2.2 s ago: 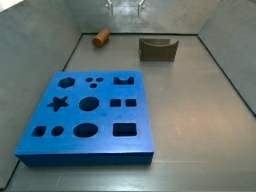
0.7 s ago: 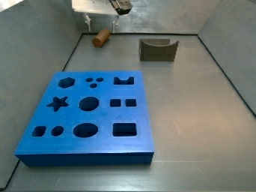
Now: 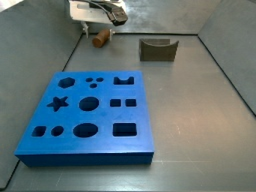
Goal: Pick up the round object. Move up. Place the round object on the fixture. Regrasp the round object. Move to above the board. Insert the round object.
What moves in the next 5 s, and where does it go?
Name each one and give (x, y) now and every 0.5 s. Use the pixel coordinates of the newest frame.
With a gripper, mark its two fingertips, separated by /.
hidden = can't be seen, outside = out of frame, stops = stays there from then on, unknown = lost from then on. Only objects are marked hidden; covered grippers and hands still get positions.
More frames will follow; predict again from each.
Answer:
brown cylinder: (101, 38) (101, 38) (101, 37) (101, 35) (101, 28) (100, 19) (99, 9) (98, 0) (102, 3) (112, 13) (127, 18)
gripper: (110, 40)/(90, 38) (107, 38)/(98, 38) (106, 38)/(98, 38) (106, 36)/(97, 35) (106, 30)/(97, 30) (106, 20)/(97, 20) (105, 10)/(95, 10) outside (109, 2)/(98, 2) (119, 14)/(107, 14) (133, 26)/(119, 26)

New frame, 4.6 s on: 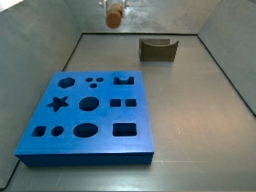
brown cylinder: (114, 16) (130, 18) (142, 11) (148, 3) (154, 4) (158, 12) (159, 30) (159, 37) (159, 40) stops
gripper: (123, 17)/(110, 17) (137, 27)/(123, 27) (150, 13)/(136, 13) (156, 4)/(144, 4) (162, 2)/(151, 2) (164, 16)/(153, 16) (163, 36)/(153, 36) (164, 41)/(153, 40) (172, 36)/(148, 35) (176, 17)/(151, 16) (181, 2)/(153, 0)

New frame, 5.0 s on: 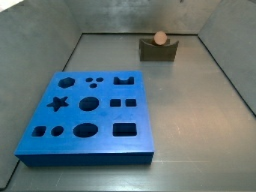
gripper: (181, 2)/(153, 0) (185, 1)/outside (184, 2)/outside (183, 3)/outside (181, 3)/outside (181, 2)/outside outside outside outside outside (174, 7)/(147, 6)

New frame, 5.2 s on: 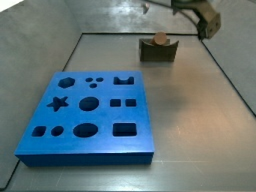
brown cylinder: (158, 40) (158, 40) hidden hidden (151, 30) (145, 16) (140, 2) (135, 5) (127, 18) (125, 25) (123, 28)
gripper: (172, 16)/(146, 15) (169, 32)/(146, 33) (169, 43)/(146, 43) (164, 45)/(150, 45) (158, 38)/(147, 38) (151, 21)/(139, 20) outside (144, 6)/(129, 5) (135, 25)/(116, 24) (135, 31)/(114, 29) (135, 33)/(114, 31)

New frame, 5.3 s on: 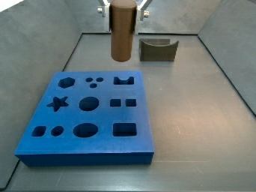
brown cylinder: (122, 29) (116, 36) (94, 54) (91, 63) (86, 81) (92, 85) (97, 88) (106, 85) (105, 88) (101, 94) (100, 95)
blue board with shaped holes: (88, 114) (88, 114) (88, 114) (88, 114) (88, 114) (93, 112) (96, 111) (105, 105) (105, 105) (102, 111) (101, 112)
gripper: (134, 33)/(114, 31) (131, 38)/(110, 36) (102, 63)/(80, 60) (103, 69)/(82, 65) (97, 83)/(78, 79) (101, 89)/(83, 85) (104, 94)/(86, 90) (115, 90)/(99, 86) (114, 94)/(98, 90) (110, 101)/(93, 97) (110, 101)/(93, 97)

